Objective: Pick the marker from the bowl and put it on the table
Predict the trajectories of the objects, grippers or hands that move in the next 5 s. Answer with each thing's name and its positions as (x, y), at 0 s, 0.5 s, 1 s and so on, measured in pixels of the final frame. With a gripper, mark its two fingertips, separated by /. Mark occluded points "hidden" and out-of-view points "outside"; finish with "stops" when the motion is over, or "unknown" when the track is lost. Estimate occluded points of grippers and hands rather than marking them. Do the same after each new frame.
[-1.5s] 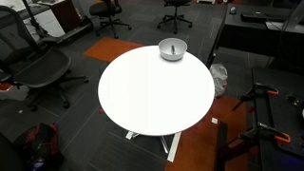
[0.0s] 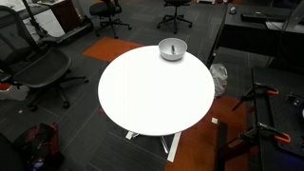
green marker: (173, 50) (173, 50) (173, 50) (173, 50) (173, 50) (173, 50) (173, 50) (173, 50) (173, 50) (172, 48) (172, 32)
gripper: outside outside (188, 15)/(172, 12) (184, 27)/(169, 25) (182, 37)/(167, 35) (181, 41)/(167, 40) (181, 47)/(168, 47) (179, 49)/(168, 50) (174, 50)/(171, 50) (174, 48)/(171, 49) (172, 29)/(169, 29)

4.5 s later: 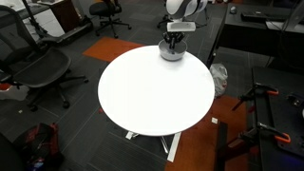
green marker: (172, 48) (172, 31) (168, 21) (157, 27) (150, 42) (151, 58) (150, 70) (150, 74) (152, 75) stops
gripper: (174, 48)/(171, 48) (172, 27)/(169, 28) (166, 14)/(163, 14) (153, 22)/(150, 23) (146, 41)/(144, 42) (147, 60)/(145, 62) (147, 68)/(145, 70) (147, 67)/(143, 73) (144, 55)/(135, 66) (143, 38)/(134, 49) (151, 22)/(140, 33)

